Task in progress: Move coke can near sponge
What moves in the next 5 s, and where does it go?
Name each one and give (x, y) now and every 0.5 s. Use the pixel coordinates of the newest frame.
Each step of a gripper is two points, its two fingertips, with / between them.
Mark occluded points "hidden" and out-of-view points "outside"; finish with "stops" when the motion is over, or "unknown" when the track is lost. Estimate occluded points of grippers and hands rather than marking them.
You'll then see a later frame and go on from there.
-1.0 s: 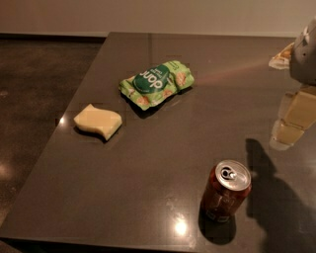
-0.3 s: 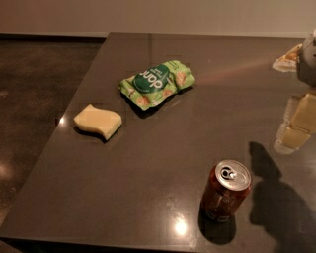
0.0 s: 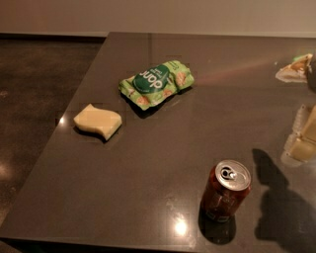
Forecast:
red coke can: (226, 191) (226, 191) (226, 191) (226, 191) (226, 191) (225, 190) (224, 186) (222, 180) (209, 172) (194, 168) (178, 164)
robot gripper: (276, 76)/(286, 162) (273, 96)/(288, 191) (259, 116)/(276, 221) (242, 131)/(258, 242) (230, 136)/(243, 248) (221, 141)/(228, 237) (213, 154)/(211, 201) (210, 149)/(208, 192) (197, 141)/(193, 184) (183, 137)/(176, 181) (168, 132)/(158, 178)

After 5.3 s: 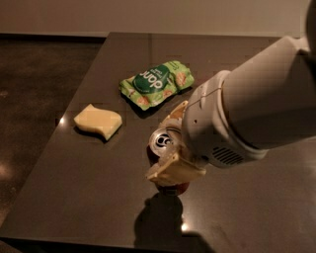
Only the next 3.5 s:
red coke can: (168, 162) (156, 155) (143, 148) (129, 141) (118, 134) (115, 128) (117, 126) (120, 123)
robot gripper: (159, 128)/(147, 176) (146, 124)/(134, 168) (133, 120)/(120, 159) (119, 114)/(106, 149) (110, 108)/(95, 140) (106, 103)/(92, 133) (108, 101)/(94, 130) (113, 100)/(99, 127)

